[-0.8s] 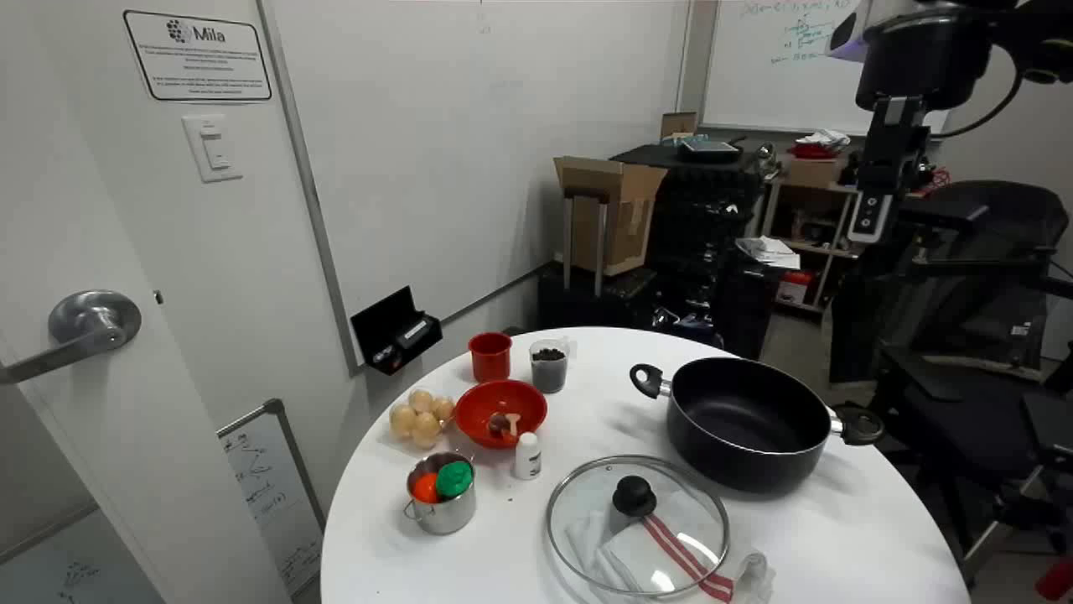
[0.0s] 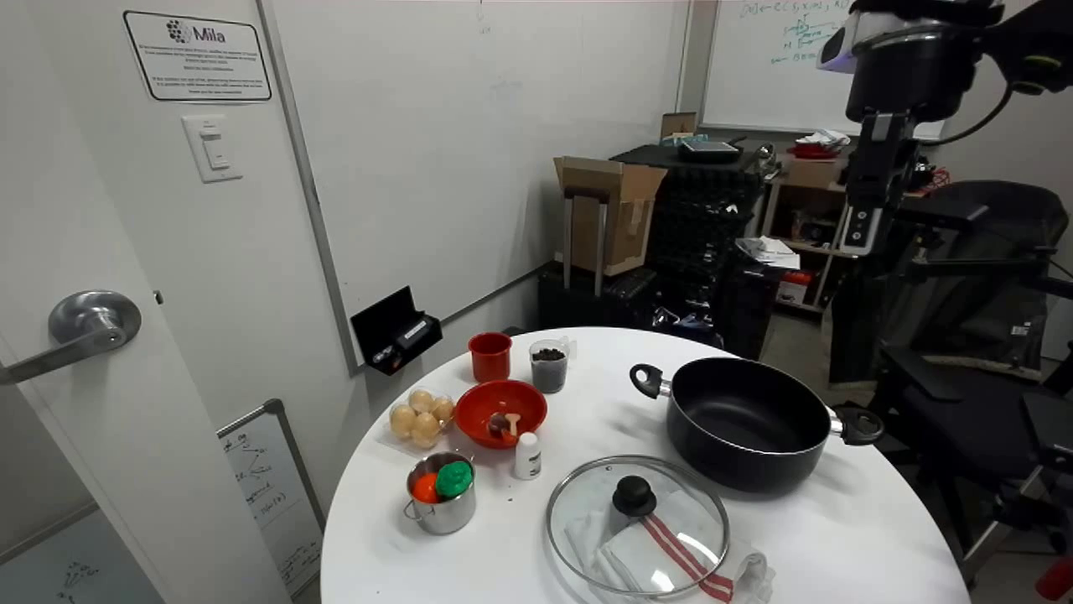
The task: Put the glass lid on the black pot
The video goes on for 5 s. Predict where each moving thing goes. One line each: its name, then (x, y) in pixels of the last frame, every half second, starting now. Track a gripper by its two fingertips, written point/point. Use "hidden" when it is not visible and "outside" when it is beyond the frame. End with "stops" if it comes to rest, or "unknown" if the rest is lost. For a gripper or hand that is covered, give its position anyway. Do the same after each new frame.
glass lid with black knob: (637, 525) (637, 525) (637, 525) (637, 525) (637, 525) (637, 525) (637, 526) (636, 526) (624, 513) (615, 486) (629, 442)
gripper: (865, 251)/(850, 255) (799, 305)/(775, 323) (719, 355)/(685, 386) (672, 409)/(635, 447) (650, 444)/(614, 482) (647, 466)/(611, 505) (646, 473)/(612, 507) (641, 481)/(621, 500) (633, 471)/(612, 489) (623, 442)/(602, 460) (640, 402)/(617, 416)

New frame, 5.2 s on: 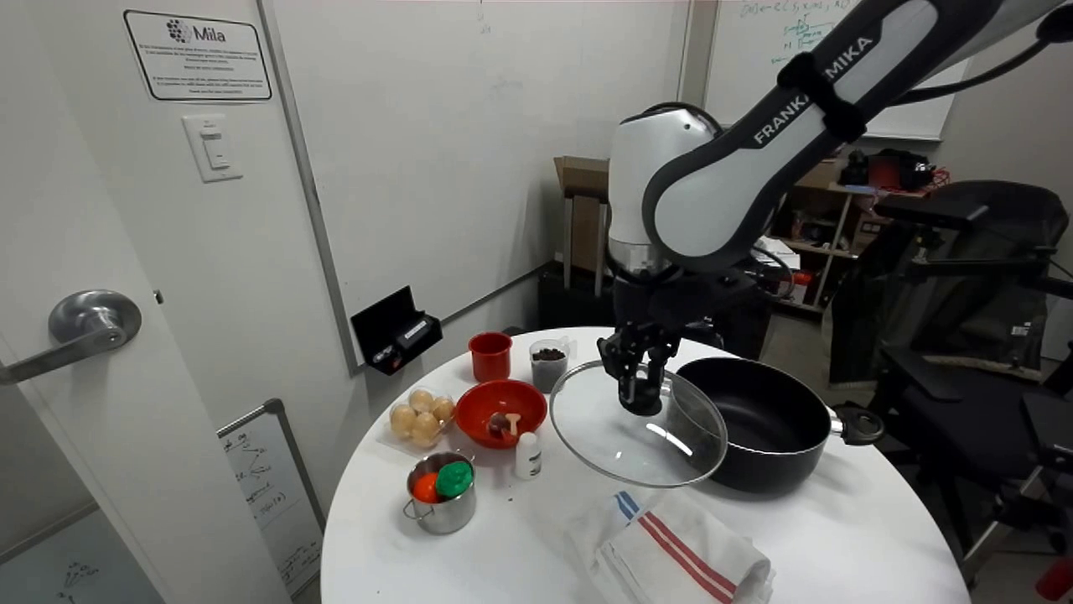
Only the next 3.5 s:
glass lid with black knob: (639, 423) (672, 411) (705, 399) (732, 390) (740, 394) (746, 398) (752, 401) (757, 404)
gripper: (652, 386)/(628, 398) (691, 374)/(665, 382) (729, 371)/(700, 373) (749, 364)/(720, 364) (756, 372)/(726, 371) (760, 373)/(730, 370) (766, 377)/(735, 373) (776, 383)/(745, 379)

